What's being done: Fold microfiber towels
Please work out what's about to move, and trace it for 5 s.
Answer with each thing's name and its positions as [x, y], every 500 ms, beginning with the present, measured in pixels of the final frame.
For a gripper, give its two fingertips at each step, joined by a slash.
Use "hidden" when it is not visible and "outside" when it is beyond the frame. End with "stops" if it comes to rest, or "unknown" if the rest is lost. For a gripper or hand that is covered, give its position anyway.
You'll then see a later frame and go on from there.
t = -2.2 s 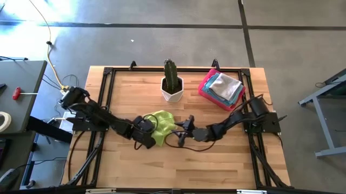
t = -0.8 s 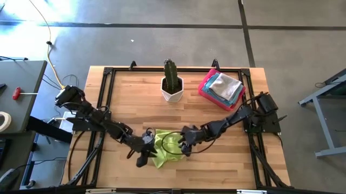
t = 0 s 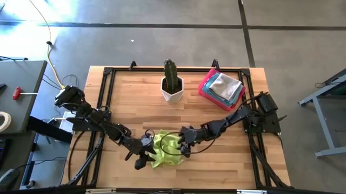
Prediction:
lime green microfiber towel: [167, 149] [167, 149] [166, 149] [166, 149] [167, 147] [170, 141] [173, 136] [175, 132] stops
robot's left gripper: [156, 155]/[155, 161] [156, 155]/[155, 161] [156, 155]/[156, 161] [156, 155]/[155, 162] [156, 155]/[156, 161] [164, 143]/[164, 150] [172, 142]/[173, 149] [174, 141]/[177, 147] [174, 149]/[176, 155] [178, 149]/[179, 155] [177, 153]/[177, 153]
robot's right gripper: [177, 149]/[179, 143] [173, 150]/[175, 144] [177, 158]/[178, 152] [177, 157]/[178, 152] [177, 153]/[177, 153] [180, 144]/[180, 144] [181, 133]/[181, 133] [184, 127]/[184, 127] [185, 126]/[185, 126] [185, 126]/[185, 126] [188, 129]/[188, 129]

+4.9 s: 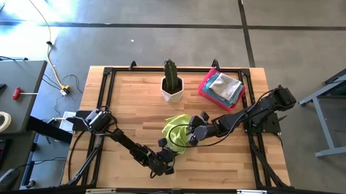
lime green microfiber towel: [177, 133] [175, 128] [173, 123] [172, 123] [172, 116] [171, 107] [173, 124] [175, 142] stops
robot's left gripper: [177, 152]/[177, 152] [170, 151]/[170, 151] [158, 126]/[158, 126] [154, 132]/[154, 132] [150, 102]/[150, 102] [154, 112]/[155, 113] [160, 163]/[160, 163] [160, 153]/[160, 153] [157, 139]/[157, 139] [157, 134]/[157, 134] [155, 133]/[155, 133]
robot's right gripper: [187, 128]/[187, 128] [193, 141]/[193, 141] [198, 121]/[198, 121] [197, 129]/[197, 129] [197, 96]/[197, 96] [196, 106]/[196, 106] [199, 151]/[199, 151] [195, 142]/[195, 142] [194, 134]/[194, 134] [195, 129]/[195, 129] [194, 128]/[194, 126]

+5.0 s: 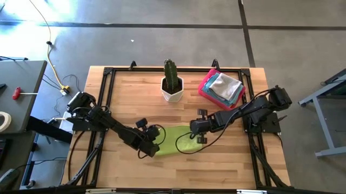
lime green microfiber towel: [176, 140] [175, 140] [175, 140] [175, 140] [174, 140] [176, 139] [199, 136] [197, 136] [184, 137] [178, 140] [174, 145]
robot's left gripper: [155, 133]/[155, 133] [150, 128]/[152, 132] [153, 137]/[154, 143] [153, 139]/[155, 145] [153, 139]/[155, 144] [153, 139]/[155, 145] [153, 139]/[155, 145] [154, 138]/[155, 143] [157, 133]/[158, 138] [155, 133]/[156, 138] [153, 132]/[154, 138]
robot's right gripper: [194, 128]/[194, 126] [197, 135]/[198, 129] [196, 134]/[200, 130] [195, 138]/[199, 134] [193, 136]/[195, 135] [200, 135]/[200, 134] [224, 129]/[224, 129] [210, 133]/[210, 133] [192, 134]/[192, 134] [178, 134]/[178, 134] [175, 143]/[175, 143]

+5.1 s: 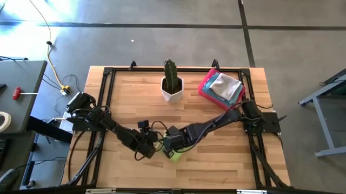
lime green microfiber towel: [173, 146] [172, 150] [170, 154] [170, 156] [170, 158] [170, 160] [171, 161] [171, 161] [171, 156] [172, 147] [176, 144]
robot's left gripper: [153, 132]/[154, 137] [153, 132]/[154, 137] [154, 138]/[154, 144] [159, 148]/[160, 153] [161, 143]/[163, 148] [161, 143]/[163, 148] [160, 143]/[161, 149] [160, 152]/[161, 158] [161, 160]/[161, 166] [164, 151]/[166, 156] [172, 147]/[173, 153]
robot's right gripper: [172, 145]/[172, 145] [171, 151]/[171, 151] [171, 155]/[171, 155] [174, 159]/[174, 159] [177, 167]/[177, 167] [171, 173]/[171, 168] [183, 168]/[182, 162] [184, 166]/[182, 161] [181, 160]/[181, 155] [183, 138]/[182, 133] [190, 145]/[191, 139]

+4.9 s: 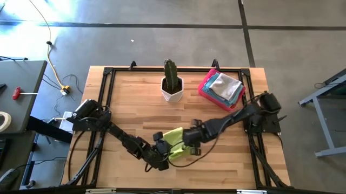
lime green microfiber towel: [176, 144] [175, 144] [175, 144] [175, 144] [183, 137] [200, 117] [215, 97] [223, 86] stops
robot's left gripper: [172, 147]/[173, 153] [165, 142]/[167, 148] [166, 143]/[167, 148] [166, 142]/[167, 148] [166, 142]/[167, 148] [167, 140]/[169, 146] [169, 137]/[170, 142] [168, 136]/[169, 141] [168, 136]/[169, 141] [168, 132]/[170, 137] [151, 119]/[152, 126]
robot's right gripper: [189, 141]/[189, 136] [188, 144]/[191, 140] [183, 143]/[188, 140] [181, 146]/[183, 144] [187, 139]/[187, 139] [212, 111]/[212, 111] [226, 92]/[226, 92] [229, 82]/[229, 81] [230, 82]/[233, 79] [233, 74]/[239, 70] [218, 85]/[222, 80]

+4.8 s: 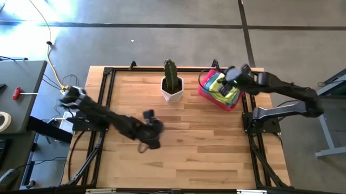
robot's left gripper: [163, 125]/[164, 131] [135, 115]/[136, 122] [130, 114]/[132, 120] [132, 119]/[134, 125] [149, 136]/[149, 141] [154, 115]/[155, 115] [145, 103]/[145, 104] [144, 103]/[144, 103] [144, 103]/[144, 103] [140, 96]/[140, 96] [133, 86]/[133, 86]
robot's right gripper: [222, 79]/[228, 74] [213, 98]/[216, 92] [208, 112]/[210, 106] [210, 118]/[211, 112] [210, 120]/[211, 113] [211, 126]/[211, 120] [211, 127]/[211, 121] [210, 125]/[211, 119] [211, 125]/[211, 119] [213, 118]/[213, 113] [217, 101]/[218, 97]

